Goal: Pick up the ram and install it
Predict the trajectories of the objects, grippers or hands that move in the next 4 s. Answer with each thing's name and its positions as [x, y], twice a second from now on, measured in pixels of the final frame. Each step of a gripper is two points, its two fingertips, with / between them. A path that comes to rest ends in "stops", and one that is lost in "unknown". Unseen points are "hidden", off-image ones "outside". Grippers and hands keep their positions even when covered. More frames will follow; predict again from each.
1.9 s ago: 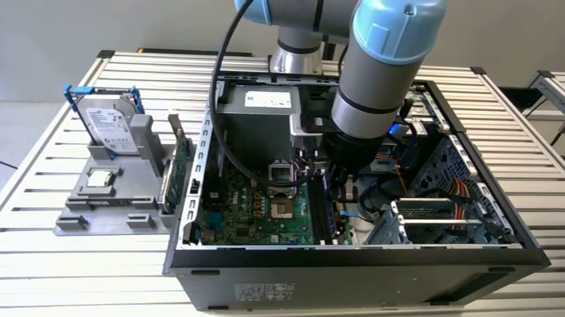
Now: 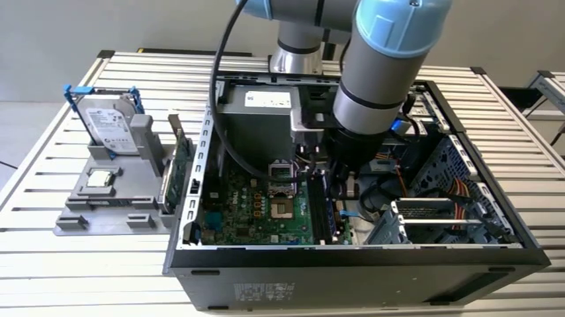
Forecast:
gripper: [332, 194]/[332, 194] [333, 190]/[333, 190] [334, 187]/[334, 187] [336, 183]/[336, 183] [337, 180]/[337, 180] [338, 176]/[338, 176] [339, 173]/[339, 173] [341, 170]/[341, 170] [342, 166]/[342, 166]

